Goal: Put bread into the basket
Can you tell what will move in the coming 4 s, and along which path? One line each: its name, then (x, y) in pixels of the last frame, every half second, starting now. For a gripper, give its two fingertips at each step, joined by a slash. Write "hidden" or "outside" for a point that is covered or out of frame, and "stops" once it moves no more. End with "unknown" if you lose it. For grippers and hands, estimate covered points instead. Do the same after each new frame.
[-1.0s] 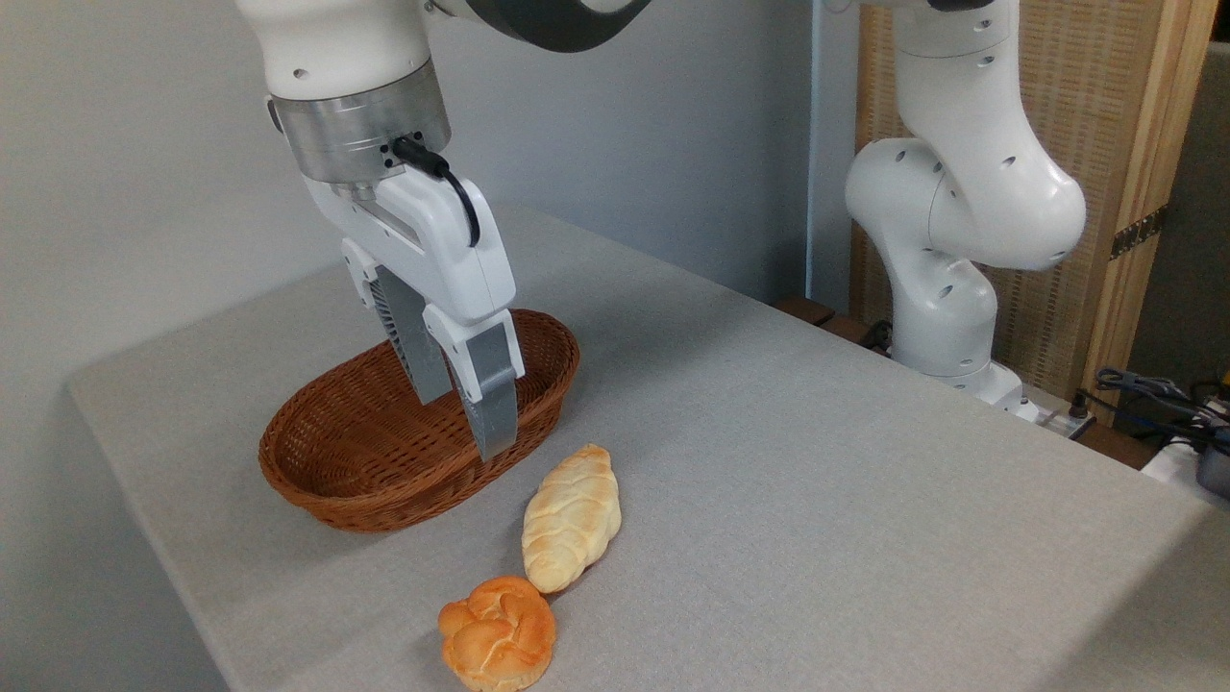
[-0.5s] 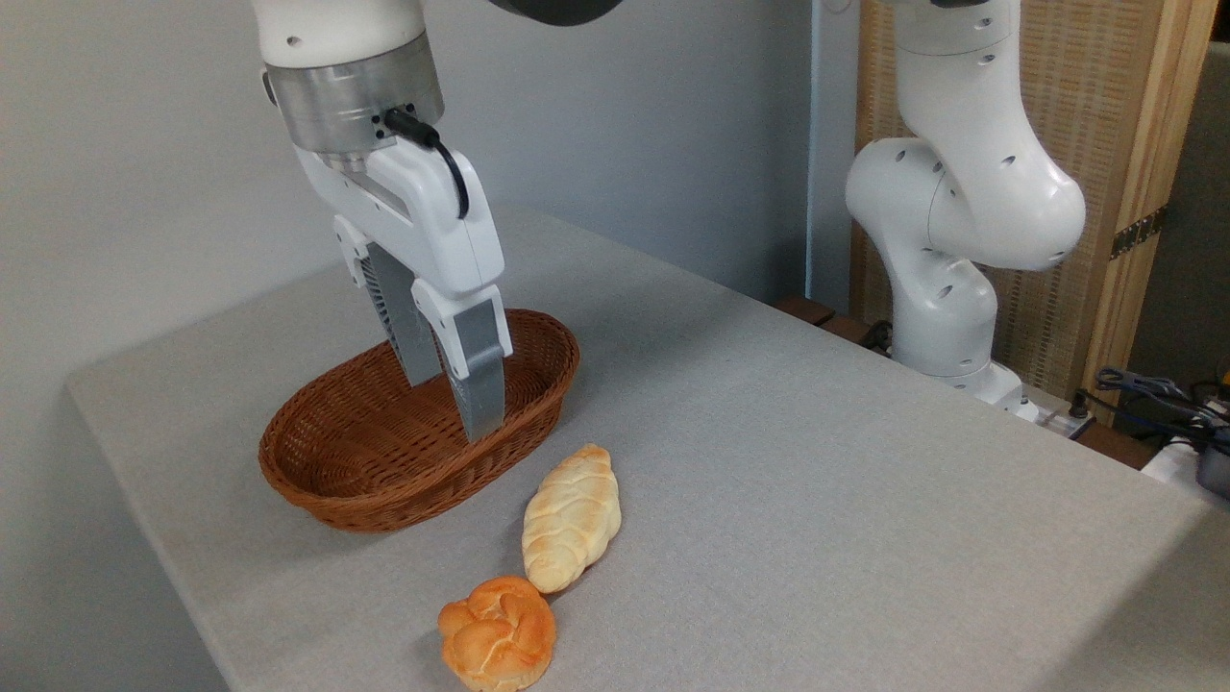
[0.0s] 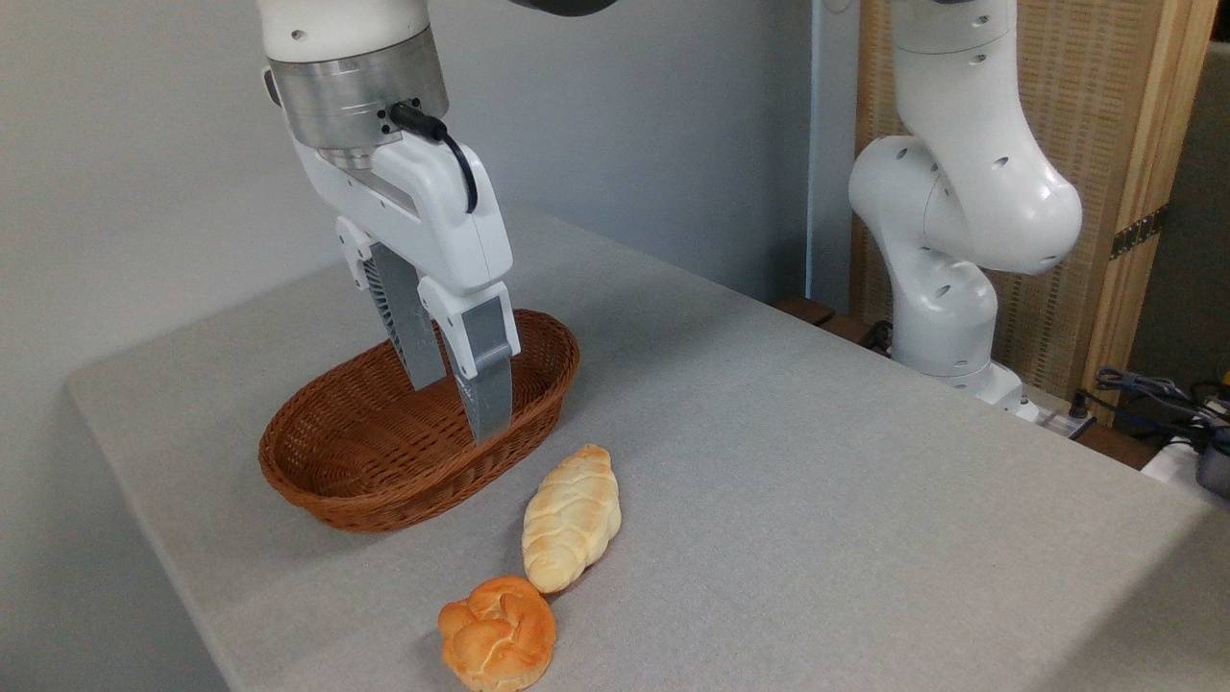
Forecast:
round orange bread roll: (498, 634) (498, 634) (498, 634) (489, 628) (478, 611) (478, 616) (417, 535) (374, 445) (400, 456)
robot gripper: (429, 386)/(490, 436) (448, 432)/(511, 484) (475, 553)/(550, 611) (471, 601)/(542, 669) (459, 604)/(530, 675) (462, 613)/(508, 657) (403, 522)/(439, 564) (357, 418)/(391, 461) (371, 408)/(417, 457)

